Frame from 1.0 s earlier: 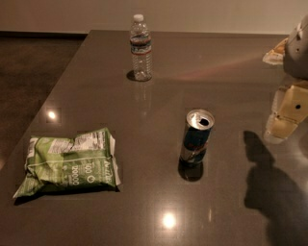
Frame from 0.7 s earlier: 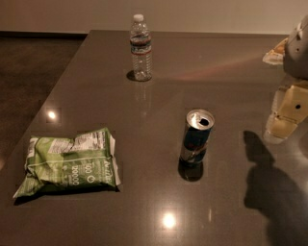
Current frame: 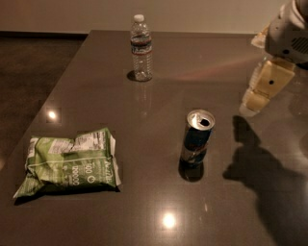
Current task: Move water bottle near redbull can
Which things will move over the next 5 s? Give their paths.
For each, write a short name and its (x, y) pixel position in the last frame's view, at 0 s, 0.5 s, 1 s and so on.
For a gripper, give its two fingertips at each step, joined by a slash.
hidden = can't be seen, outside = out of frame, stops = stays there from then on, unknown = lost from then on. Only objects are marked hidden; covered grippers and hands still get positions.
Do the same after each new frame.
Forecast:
clear plastic water bottle: (141, 49) (141, 49) (141, 49) (141, 49) (141, 49) (141, 49) (141, 49) (141, 49) (141, 49) (144, 48) (150, 49)
robot gripper with yellow fingers: (244, 113)/(253, 42) (228, 88)/(245, 27) (208, 75)/(230, 22) (186, 68)/(212, 22) (165, 62)/(194, 22) (147, 65)/(176, 26) (133, 66)/(162, 29) (128, 61)/(151, 31) (129, 52)/(140, 37) (134, 47)/(139, 39) (141, 47)/(145, 39)

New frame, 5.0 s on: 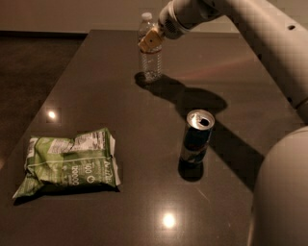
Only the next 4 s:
clear plastic water bottle: (150, 49) (159, 54) (170, 57) (177, 65) (186, 75) (188, 82) (190, 86) (192, 88) (193, 90)
robot gripper with yellow fingers: (141, 47)/(145, 39) (150, 52)/(155, 43) (161, 56)/(166, 46) (168, 64)/(174, 52) (177, 75)/(183, 61) (179, 83)/(186, 67) (182, 87)/(189, 71) (184, 89)/(191, 72) (185, 91)/(192, 74)

